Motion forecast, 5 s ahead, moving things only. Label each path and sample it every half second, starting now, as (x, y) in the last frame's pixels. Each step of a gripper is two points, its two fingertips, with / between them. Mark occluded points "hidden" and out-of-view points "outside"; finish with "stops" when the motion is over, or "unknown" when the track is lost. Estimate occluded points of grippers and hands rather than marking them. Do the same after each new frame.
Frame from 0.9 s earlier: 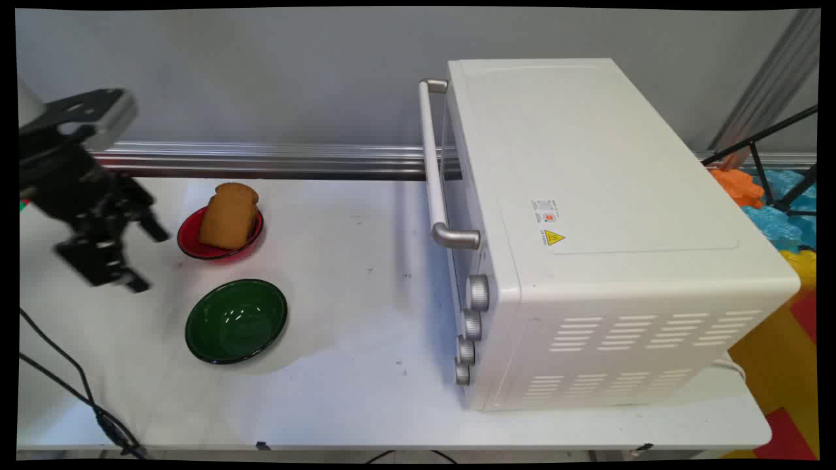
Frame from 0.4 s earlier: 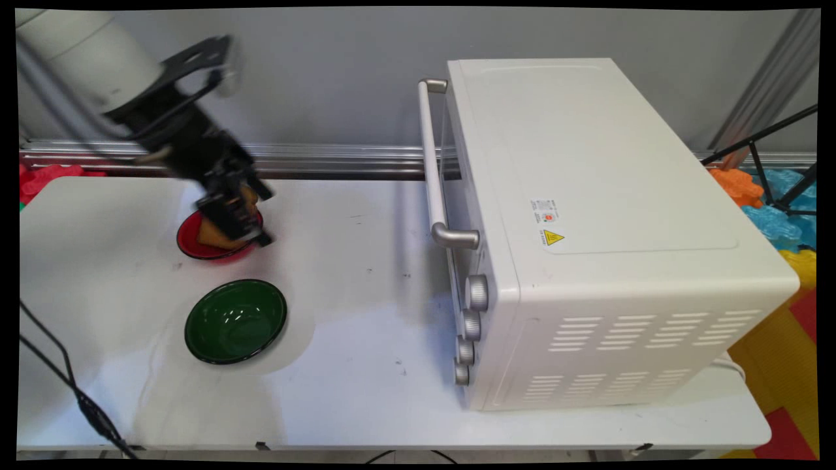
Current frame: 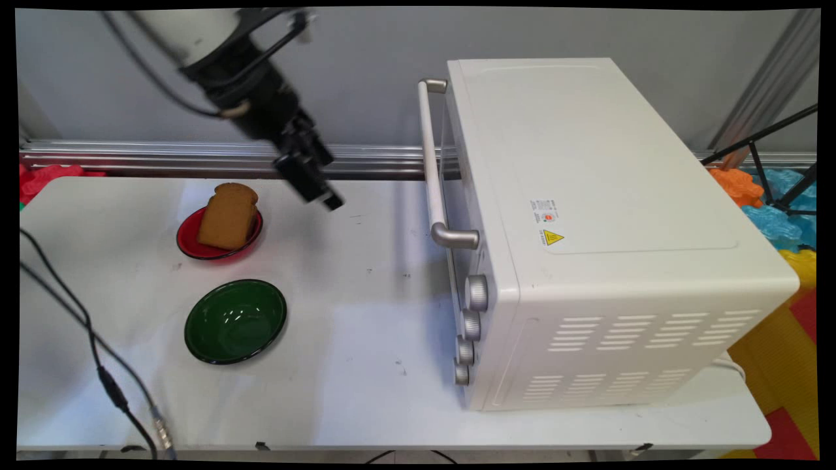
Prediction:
oven door with glass window and handle: (451, 208) (451, 208) (451, 208) (451, 208) (451, 208) (451, 208) (446, 209) (429, 212) (409, 217) (402, 221) (397, 225)
robot gripper: (338, 205)/(329, 162) (397, 167)/(385, 122) (421, 148)/(414, 116) (425, 145)/(426, 126) (428, 146)/(435, 137) (432, 146)/(444, 147) (422, 154)/(437, 160) (391, 168)/(408, 173) (359, 184)/(376, 190) (346, 194)/(364, 197) (337, 203)/(357, 203)

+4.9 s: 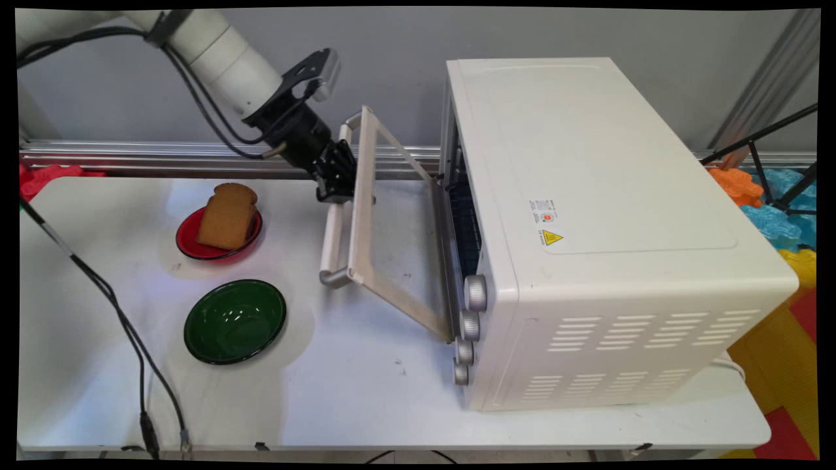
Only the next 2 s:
oven door with glass window and handle: (398, 223) (392, 229) (386, 234) (381, 240) (378, 245)
robot gripper: (340, 200)/(361, 201) (330, 210)/(349, 209) (321, 221)/(337, 217) (312, 231)/(326, 225) (303, 236)/(319, 231)

